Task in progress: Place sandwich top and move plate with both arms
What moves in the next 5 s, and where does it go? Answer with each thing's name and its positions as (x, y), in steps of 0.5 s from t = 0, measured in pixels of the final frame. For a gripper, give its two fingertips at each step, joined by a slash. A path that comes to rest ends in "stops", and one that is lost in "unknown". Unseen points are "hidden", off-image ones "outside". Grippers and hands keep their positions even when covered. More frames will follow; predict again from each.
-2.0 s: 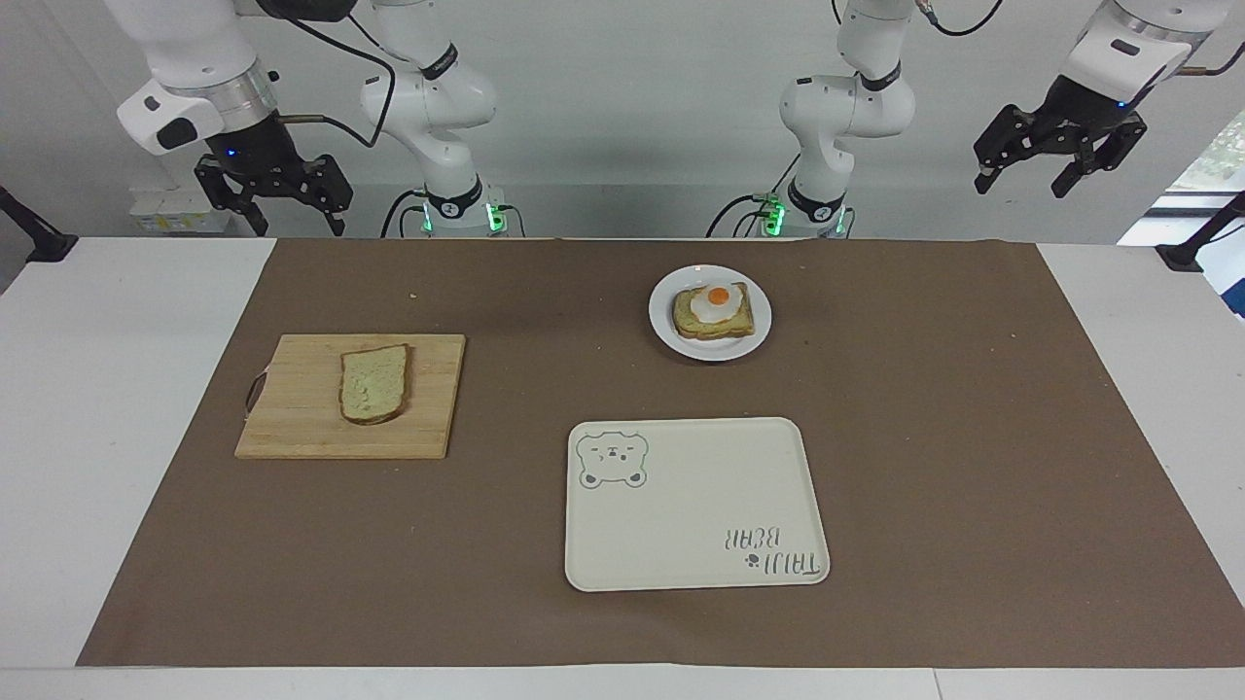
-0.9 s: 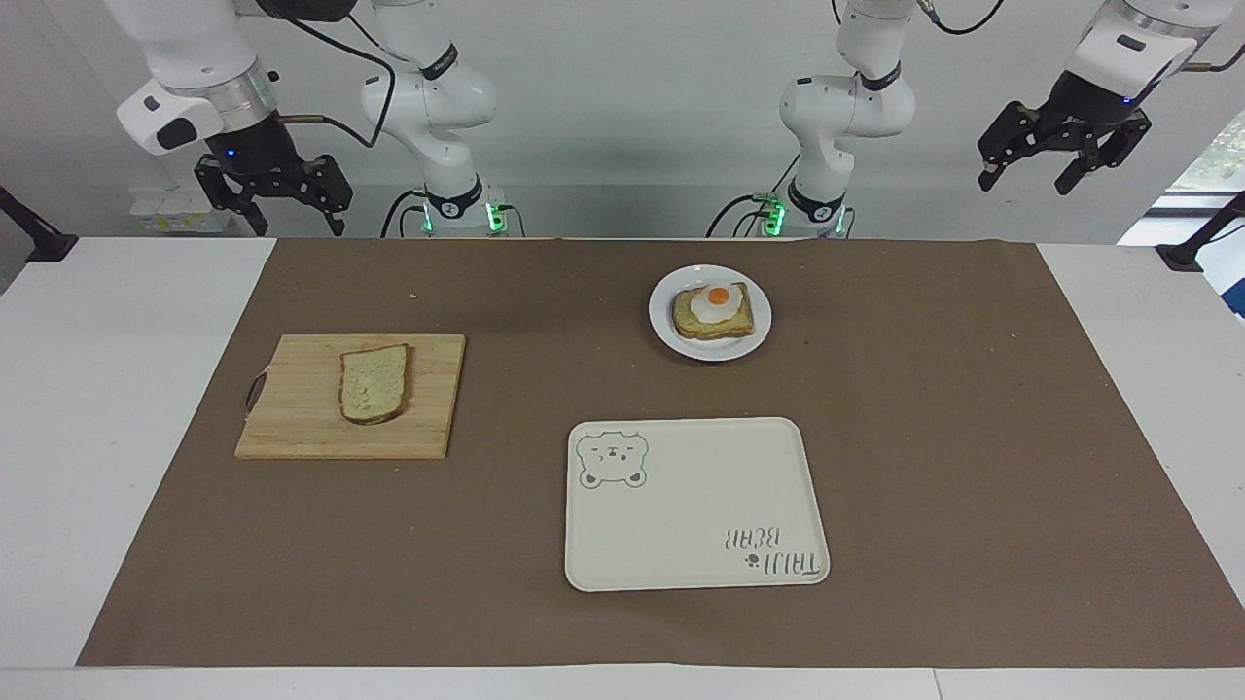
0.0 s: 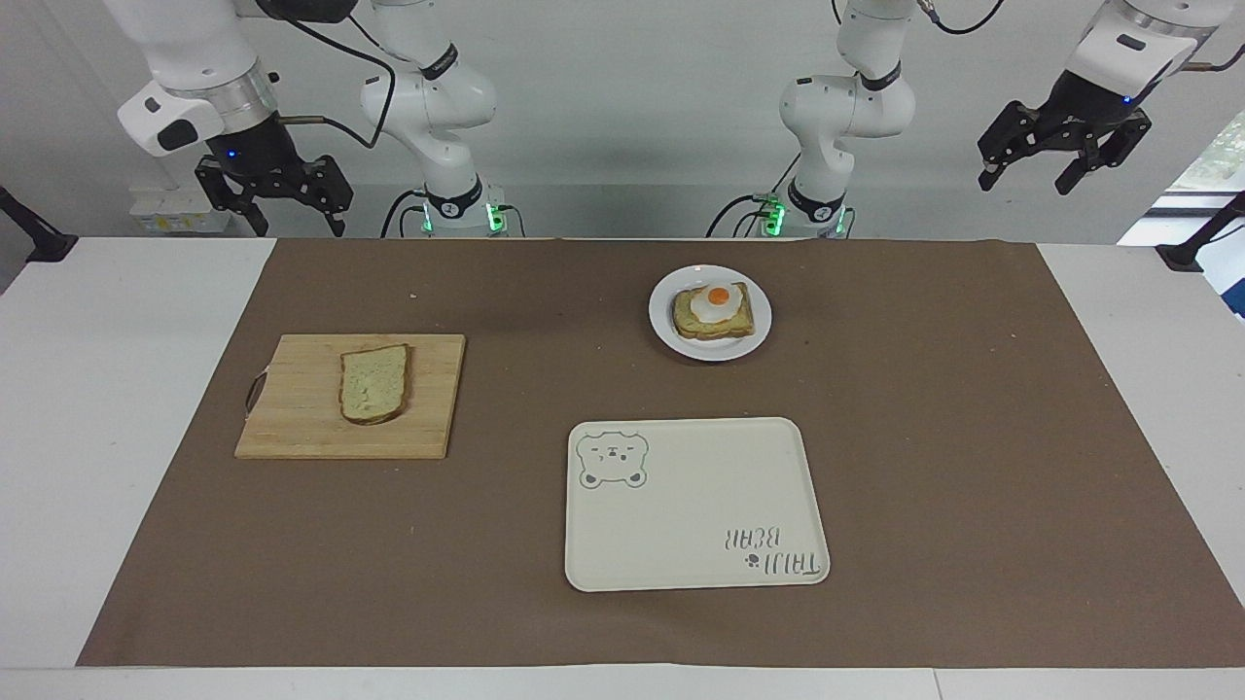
robot's right gripper: (265, 230)/(337, 230) (265, 230)/(337, 231) (260, 231)/(332, 232) (259, 231)/(331, 233) (264, 240)/(335, 241) (276, 265)/(344, 266) (296, 308)/(359, 306) (295, 354)/(354, 345) (309, 379)/(364, 366) (320, 388)/(371, 375) (326, 389)/(365, 379)

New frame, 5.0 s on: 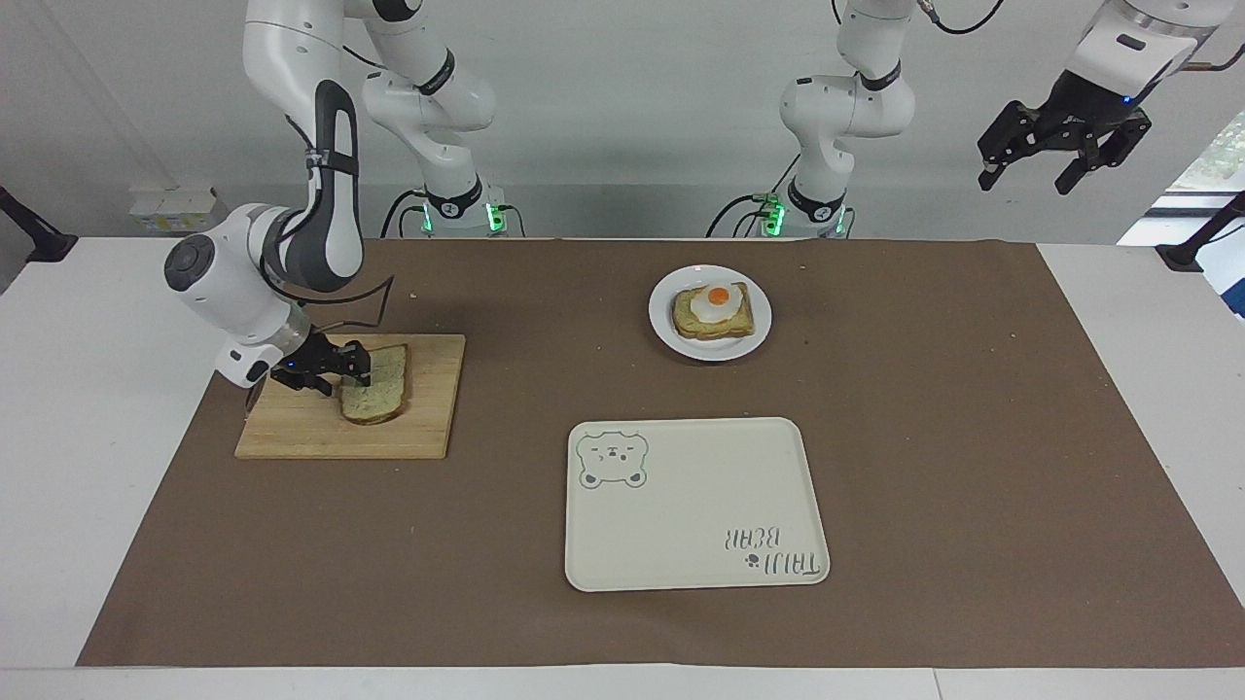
plain bread slice: (373, 383) (375, 383) (375, 382) (396, 364) (471, 334) (560, 316) (626, 304) (682, 287) (711, 293) stops
robot's right gripper: (325, 389)/(366, 379) (342, 387)/(351, 385) (343, 387)/(345, 387) (354, 357)/(357, 356) (425, 326)/(428, 325) (531, 312)/(533, 311) (612, 290)/(615, 290) (674, 269)/(677, 269) (685, 285)/(688, 284) (678, 297)/(690, 296) (642, 323)/(689, 317)

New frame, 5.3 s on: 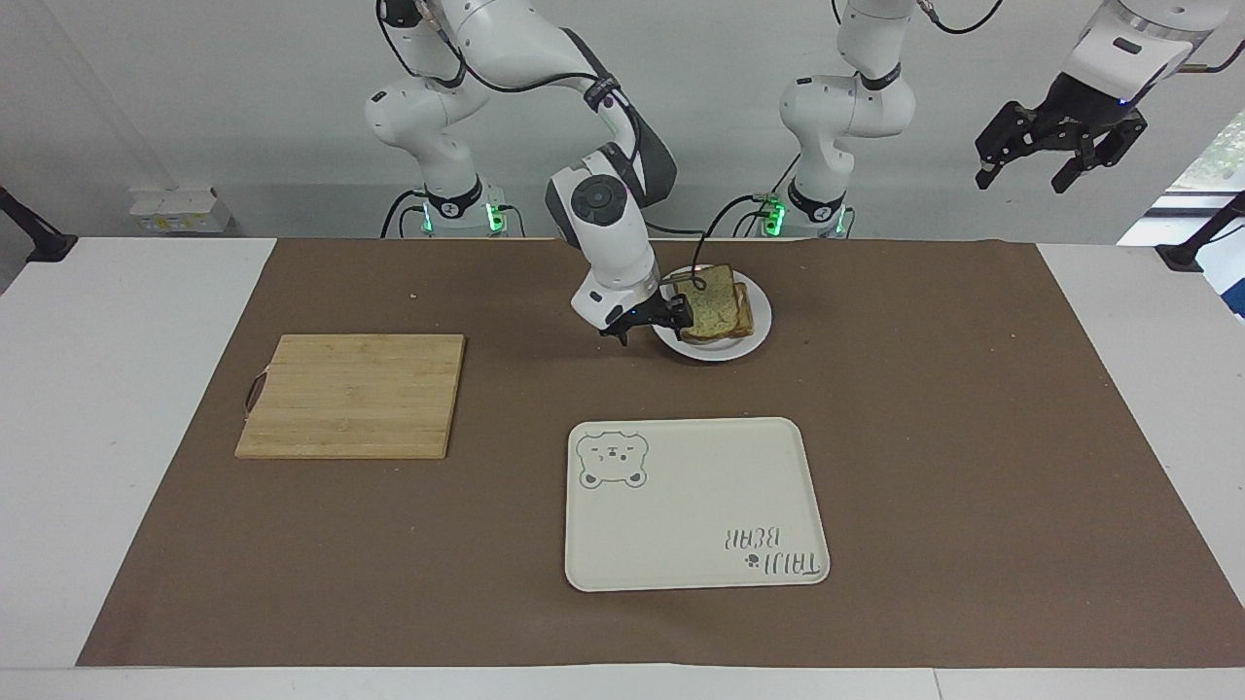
robot's left gripper: (986, 183)/(1056, 186) (943, 201)/(1005, 214) (858, 254)/(903, 277) (813, 278)/(845, 303) (787, 298)/(807, 319) (772, 307)/(783, 319) (766, 309)/(774, 319) (760, 313)/(767, 322) (753, 307)/(755, 309) (757, 301)/(757, 302) (773, 325)/(773, 326)
robot's right gripper: (620, 343)/(671, 338) (557, 348)/(611, 346) (497, 298)/(554, 296) (412, 289)/(469, 286) (335, 295)/(390, 298) (286, 286)/(350, 290) (252, 254)/(323, 259) (257, 236)/(327, 240) stops

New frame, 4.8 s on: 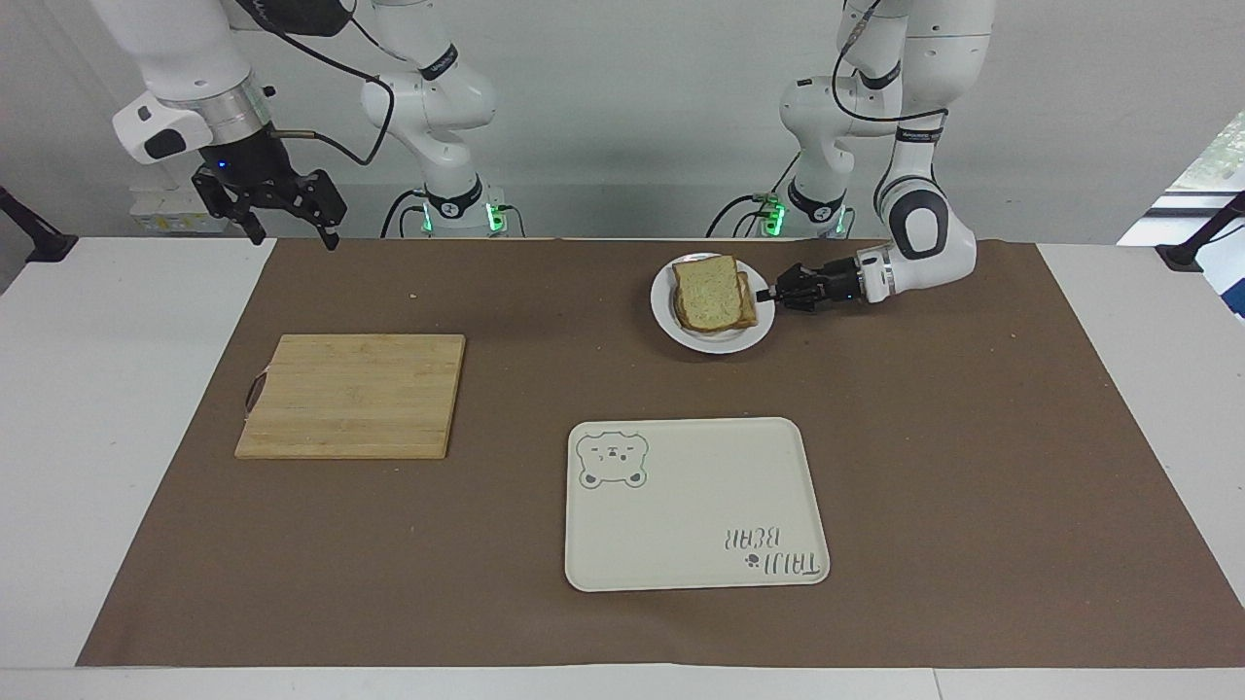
plain bread slice: (708, 292) (712, 330) (702, 398) (688, 498) stops
round white plate: (712, 303) (717, 343) (710, 412) (698, 511) stops
toast with fried egg: (716, 301) (721, 340) (714, 408) (702, 505) stops
robot's left gripper: (765, 307)/(766, 308) (776, 357)/(777, 358) (740, 425)/(741, 426) (751, 479)/(752, 480) (746, 478)/(747, 478) (763, 461)/(773, 466) (803, 415)/(842, 433) (911, 346)/(979, 365) (1011, 256)/(1092, 272) (1005, 196)/(1079, 208) (999, 211)/(1071, 219)

